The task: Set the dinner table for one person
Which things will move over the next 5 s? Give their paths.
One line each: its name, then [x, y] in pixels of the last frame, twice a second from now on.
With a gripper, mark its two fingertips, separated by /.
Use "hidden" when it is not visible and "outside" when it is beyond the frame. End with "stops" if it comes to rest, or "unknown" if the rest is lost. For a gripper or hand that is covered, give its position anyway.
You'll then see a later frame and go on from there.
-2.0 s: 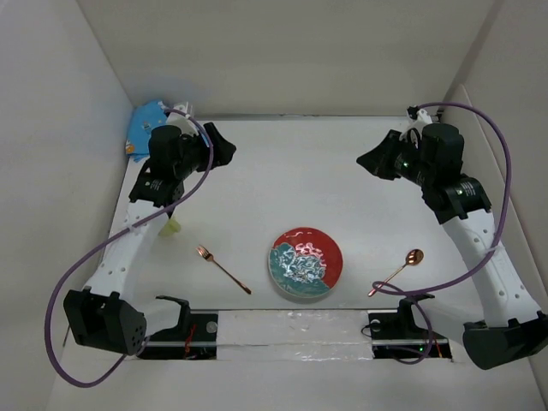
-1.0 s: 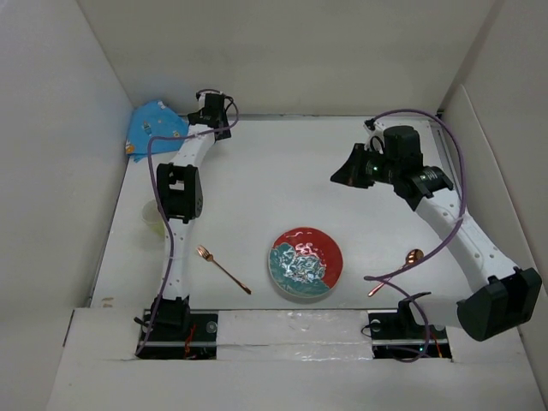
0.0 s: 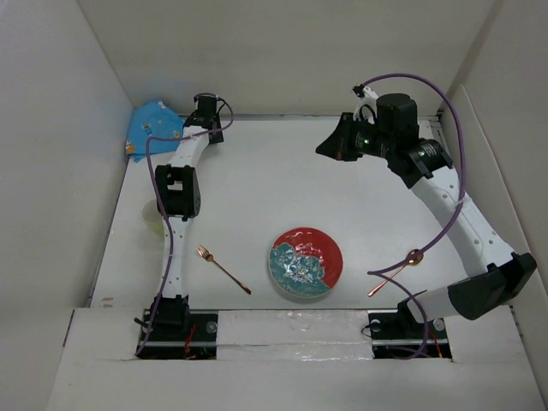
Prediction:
blue patterned placemat: [163, 131] [163, 131] [218, 141] [274, 150] [297, 152] [295, 152] [295, 152] [295, 152] [295, 152] [295, 152] [289, 152]
robot's left gripper: [201, 144]/[214, 142] [208, 142]/[210, 142] [267, 90]/[270, 90] [221, 68]/[222, 68] [235, 131]/[237, 130] [208, 140]/[222, 134] [294, 154]/[307, 158] [292, 171]/[305, 176] [298, 175]/[308, 179] [294, 173]/[296, 174] [282, 118]/[285, 118]
robot's right gripper: [317, 149]/[317, 149] [308, 164]/[308, 164] [312, 165]/[320, 167] [319, 160]/[336, 165] [345, 176]/[346, 176] [352, 174]/[360, 179] [356, 179]/[356, 179] [359, 178]/[364, 181] [361, 182]/[365, 186] [361, 182]/[370, 188] [356, 182]/[369, 192]

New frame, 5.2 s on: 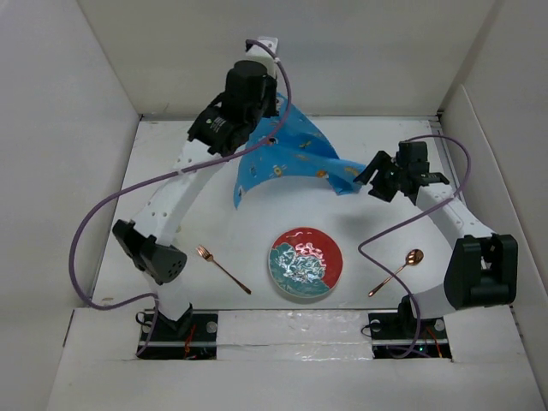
blue patterned placemat: [287, 152] [274, 173] [269, 178] [270, 177] [273, 174] [289, 153] [279, 133] [288, 191] [295, 192] stops
robot's left gripper: [268, 93]/[271, 94] [247, 102]/[250, 103] [237, 112]/[240, 112] [237, 112]/[241, 112] [237, 112]/[240, 112] [228, 101]/[231, 101] [146, 87]/[149, 86] [214, 128]/[217, 128] [227, 139]/[230, 139] [214, 138]/[233, 136] [254, 173]/[257, 173]
robot's right gripper: [355, 181]/[368, 192] [341, 187]/[350, 193] [331, 190]/[343, 198] [325, 192]/[332, 196] [336, 188]/[336, 188] [354, 149]/[354, 149] [423, 108]/[423, 108] [387, 124]/[387, 124] [363, 146]/[363, 146] [354, 134]/[363, 140] [356, 179]/[356, 179]

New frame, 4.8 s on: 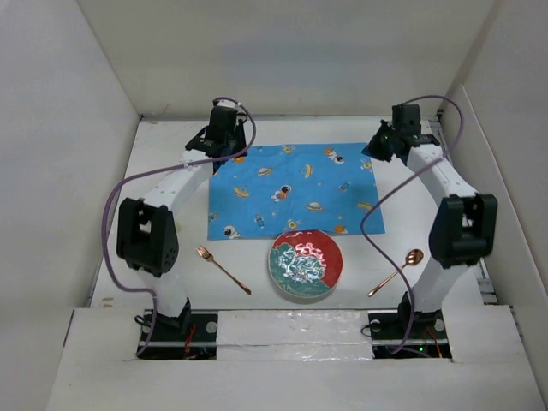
red and teal plate: [306, 262] [306, 262] [299, 269] [293, 276] [288, 282] [286, 278] [289, 256] [287, 221] [286, 186] stops
robot's left gripper: [233, 149]/[243, 148] [260, 219]/[263, 219] [258, 233]/[261, 233] [258, 230]/[261, 231] [264, 186]/[273, 187] [250, 161]/[261, 161] [236, 139]/[251, 139] [234, 141]/[250, 141] [235, 144]/[251, 145] [232, 129]/[244, 129] [195, 120]/[201, 119]
robot's right gripper: [363, 152]/[363, 152] [342, 238]/[342, 238] [325, 239]/[325, 239] [320, 251]/[326, 252] [318, 280]/[332, 282] [311, 282]/[311, 282] [323, 235]/[323, 235] [312, 190]/[312, 190] [306, 191]/[307, 192] [313, 184]/[318, 188] [263, 185]/[264, 185]

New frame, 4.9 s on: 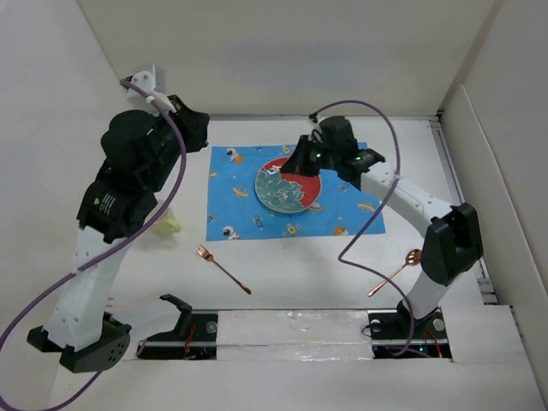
pale yellow mug: [160, 218] [160, 218] [160, 218] [180, 198] [281, 108] [357, 120] [353, 137] [352, 141] [352, 145] hidden [352, 146]
robot's left gripper: [203, 115]/[207, 114] [176, 137]/[190, 133] [169, 157]/[184, 153] [166, 163]/[181, 159] [196, 159]/[210, 156] [221, 154]/[234, 152] [226, 152]/[239, 150] [229, 152]/[242, 151] [226, 154]/[239, 153] [215, 150]/[230, 148] [185, 155]/[203, 148]
robot's right gripper: [281, 171]/[281, 171] [189, 223]/[201, 217] [166, 228]/[179, 219] [175, 219]/[178, 217] [285, 120]/[288, 120] [359, 130]/[362, 131] [354, 145]/[357, 145] [353, 151]/[356, 152] [349, 147]/[364, 151] [330, 154]/[330, 154] [243, 246]/[253, 241]

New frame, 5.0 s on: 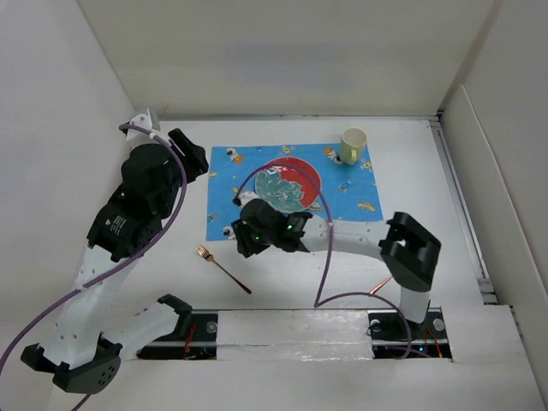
copper fork: [223, 269] [223, 269] [221, 263] [227, 217] [236, 186] [239, 196] stops
robot's left gripper: [183, 156]/[202, 148] [176, 164]/[195, 156] [178, 168]/[197, 161] [186, 172]/[205, 166] [197, 180]/[215, 176] [197, 179]/[215, 174] [207, 174]/[214, 172] [304, 193]/[307, 194] [372, 251]/[384, 265] [395, 264]/[407, 279] [396, 266]/[402, 272]
robot's right gripper: [240, 249]/[249, 243] [224, 273]/[233, 265] [218, 267]/[218, 267] [219, 180]/[219, 180] [238, 182]/[238, 182] [243, 194]/[243, 194] [241, 177]/[249, 178] [389, 136]/[389, 136] [424, 123]/[428, 126] [404, 137]/[408, 139] [399, 140]/[403, 142]

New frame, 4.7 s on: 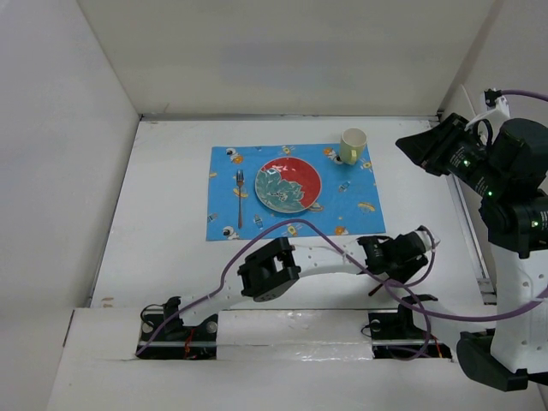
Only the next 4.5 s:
copper spoon: [397, 271] [393, 274] [388, 277] [379, 258] [359, 206] [338, 183] [335, 180] [335, 184] stops
robot's left gripper: [396, 265]/[407, 277] [391, 269]/[398, 278] [391, 273]/[395, 277] [386, 268]/[388, 271] [361, 206]/[364, 207] [335, 184]/[337, 184] [334, 184]/[336, 183] [333, 187]/[335, 187] [330, 188]/[340, 186] [335, 155]/[350, 154]
robot's right gripper: [399, 139]/[403, 141] [400, 140]/[404, 142] [404, 132]/[408, 134] [421, 113]/[425, 115] [413, 132]/[416, 134] [401, 148]/[404, 149] [389, 160]/[392, 162] [386, 162]/[390, 163] [387, 161]/[391, 163] [398, 149]/[400, 149]

